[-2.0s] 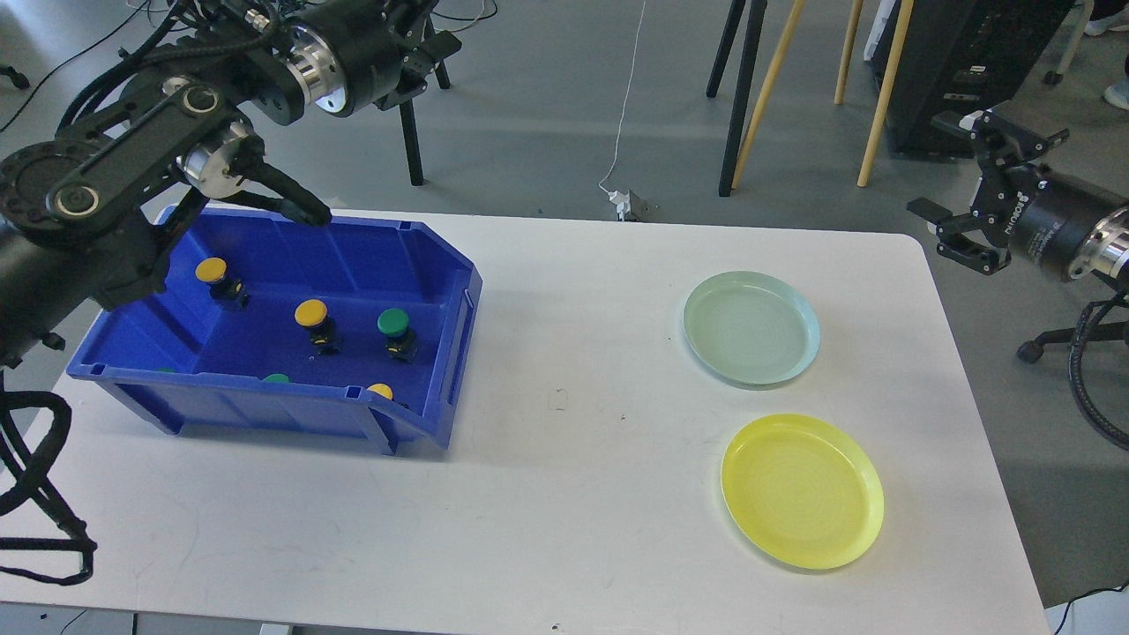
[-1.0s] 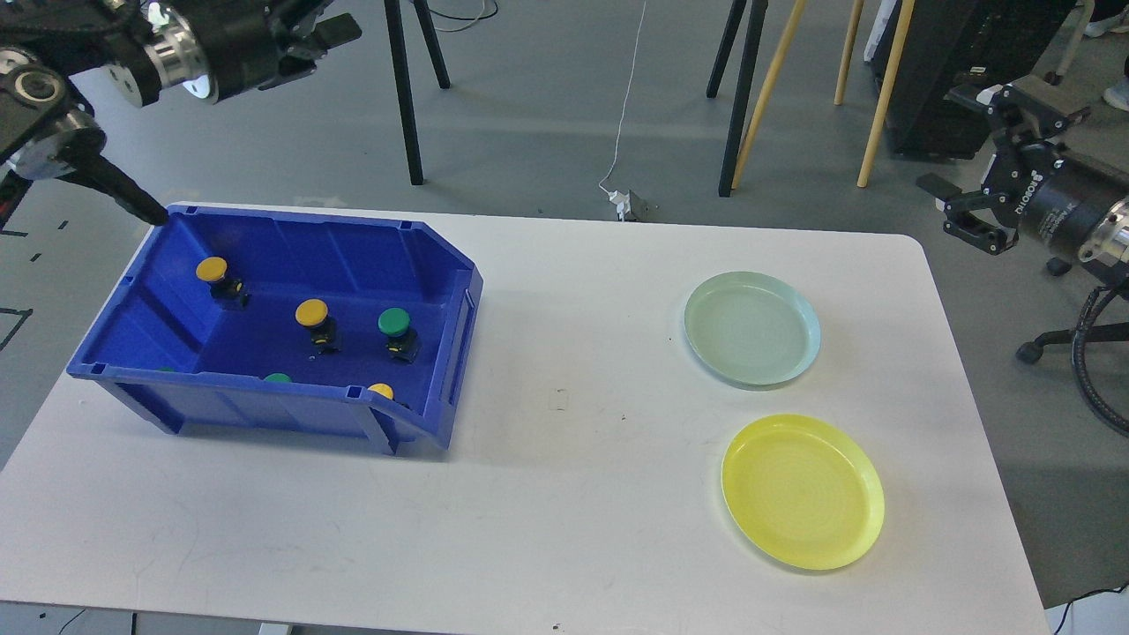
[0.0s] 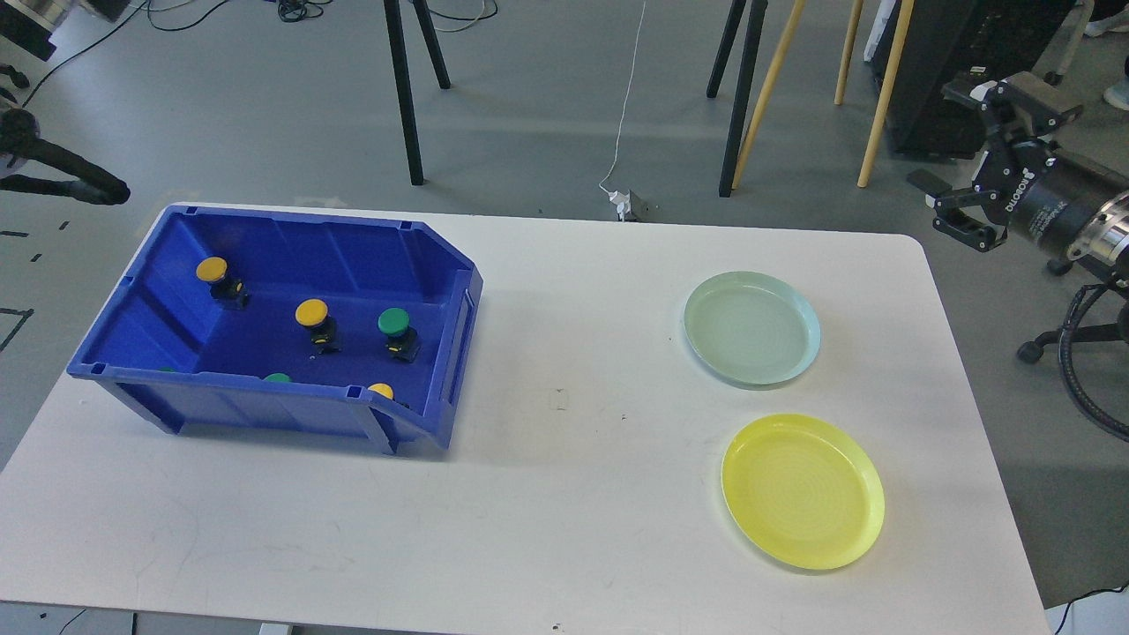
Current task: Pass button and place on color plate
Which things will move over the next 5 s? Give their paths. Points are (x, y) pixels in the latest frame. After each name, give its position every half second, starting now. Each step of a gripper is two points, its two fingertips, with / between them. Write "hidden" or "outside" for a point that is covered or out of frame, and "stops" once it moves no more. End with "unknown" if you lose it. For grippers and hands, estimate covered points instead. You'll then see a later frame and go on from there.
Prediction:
yellow push button: (317, 328) (317, 328) (317, 328) (317, 328) (317, 328) (317, 328) (317, 328) (317, 328) (316, 323) (280, 291) (318, 120)
robot's left gripper: outside outside (313, 209)/(254, 201) (337, 311)/(280, 282) (343, 313)/(284, 295) (328, 313)/(267, 298) (338, 333)/(279, 316) (344, 328)/(303, 318) (315, 326)/(293, 321) (274, 307)/(252, 302) (274, 141)/(253, 141)
robot's right gripper: (950, 88)/(914, 170) (948, 81)/(911, 164) (970, 135)/(931, 211) (981, 150)/(944, 225) (968, 158)/(933, 232) (954, 165)/(922, 238) (935, 172)/(907, 244) (935, 172)/(907, 244) (934, 172)/(906, 244) (930, 170)/(902, 242) (929, 104)/(887, 181)

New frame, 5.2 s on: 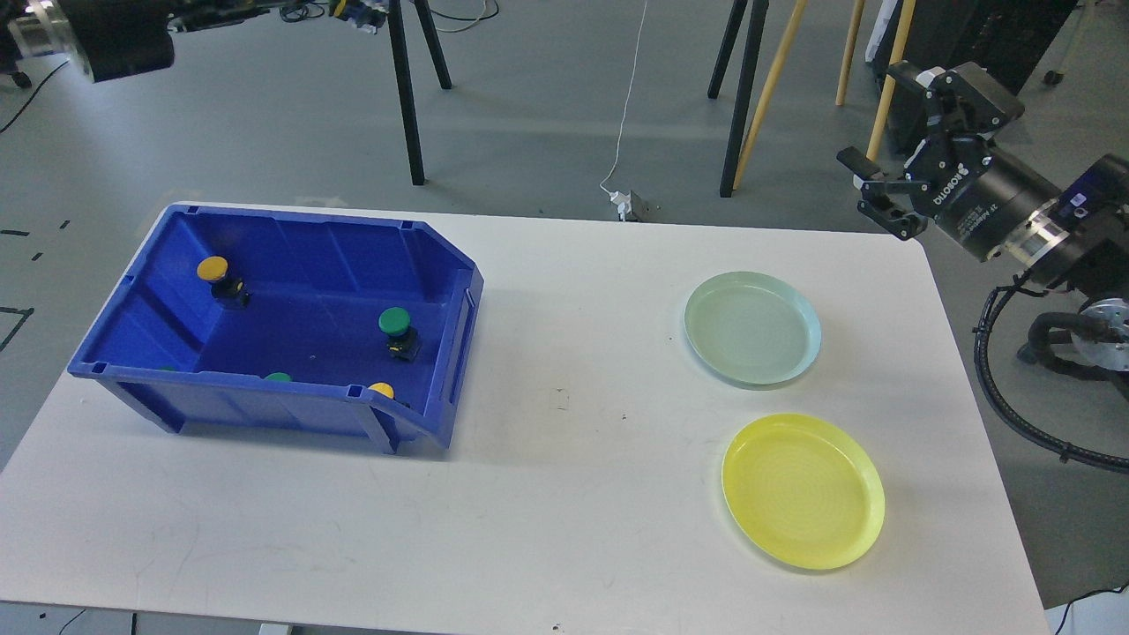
yellow push button: (356, 9) (639, 19) (702, 28) (721, 23) (727, 16) hidden hidden hidden hidden hidden hidden
robot's left gripper: outside (608, 3)/(592, 19) (702, 12)/(683, 30) (736, 8)/(715, 26) outside outside outside outside outside outside outside
robot's right gripper: (894, 67)/(845, 147) outside/(793, 89) outside/(752, 84) outside/(734, 80) outside/(743, 60) outside/(730, 25) outside/(722, 2) outside outside outside outside

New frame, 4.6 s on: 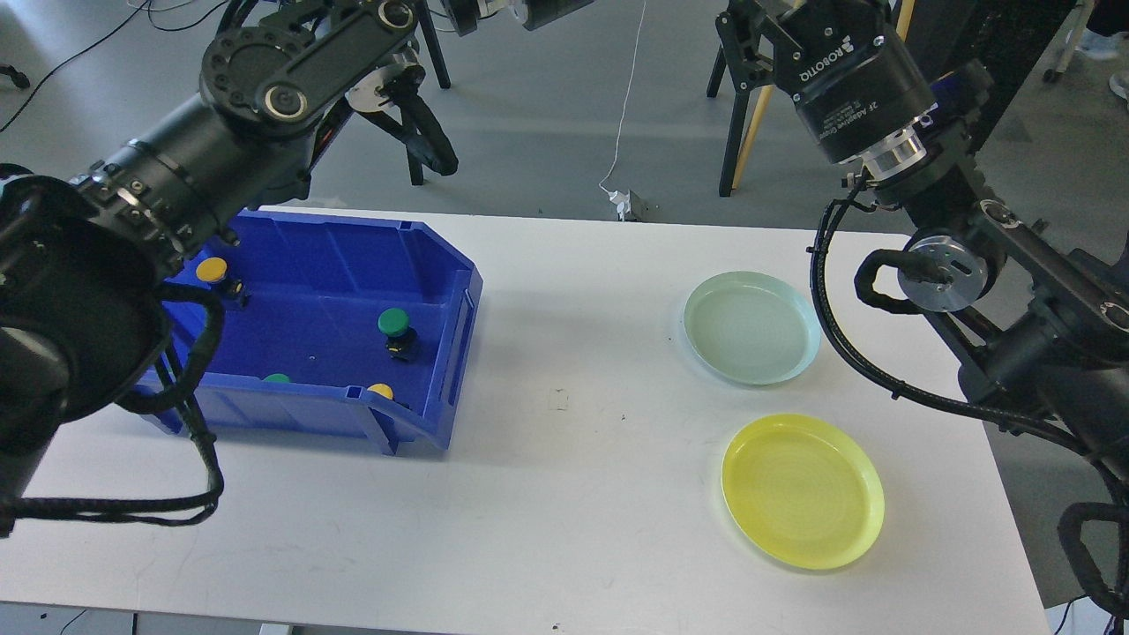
yellow push button: hidden hidden hidden (806, 179) (825, 423) (823, 490) (812, 504) (804, 512) stops
robot's left gripper: outside outside outside outside outside outside outside (359, 100)/(306, 108) (364, 285)/(310, 257) (402, 342)/(351, 317) (409, 339)/(367, 321)
robot's right gripper: outside outside outside (818, 174)/(810, 187) (830, 442)/(828, 458) (852, 483)/(852, 524) (861, 431)/(855, 491) (903, 335)/(891, 393) (924, 307)/(912, 365) (925, 312)/(914, 369) (923, 317)/(914, 374)

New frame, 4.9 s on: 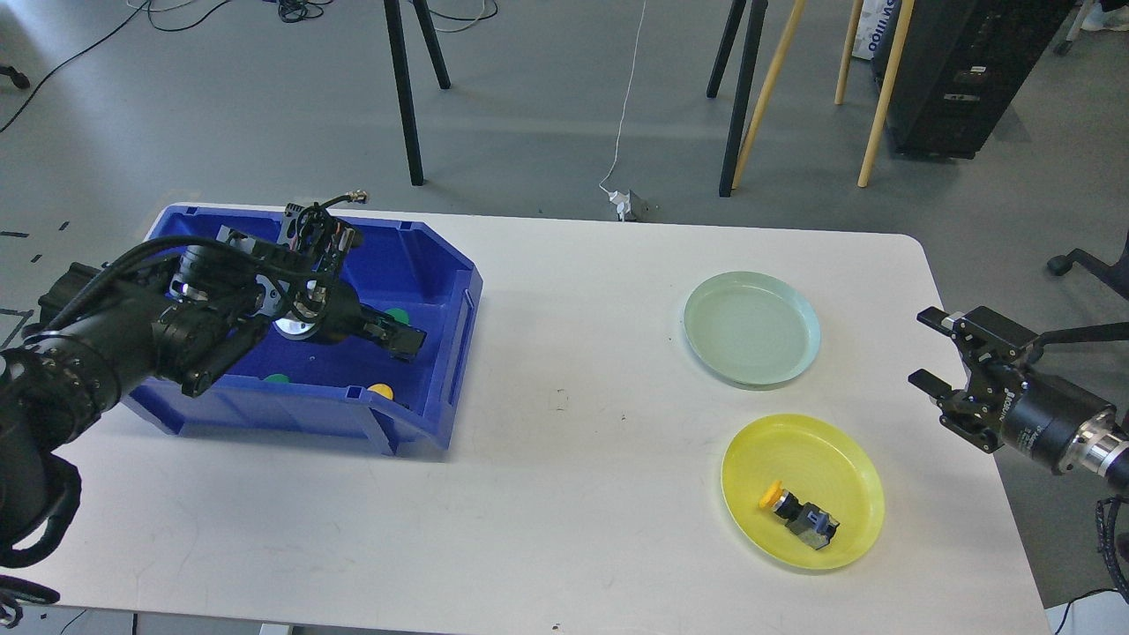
green push button: (397, 335) (365, 327) (334, 319) (401, 230) (594, 70) (698, 15) (721, 17) (722, 14) (711, 16) (704, 14) (744, 136)
robot's left gripper: (410, 339)/(363, 320) (394, 333)/(381, 326) (344, 321)/(331, 316) (335, 167)/(321, 167) (550, 13)/(541, 27) (667, 3)/(655, 19) (696, 8)/(684, 24) outside/(691, 16) outside/(694, 22) outside/(663, 44) outside/(576, 51)
robot's right gripper: (924, 316)/(914, 373) (922, 321)/(913, 377) (927, 312)/(917, 368) (905, 275)/(892, 331) (880, 71)/(842, 137) outside/(767, 65) outside/(717, 53) outside/(693, 24) outside outside (782, 68)/(780, 74)

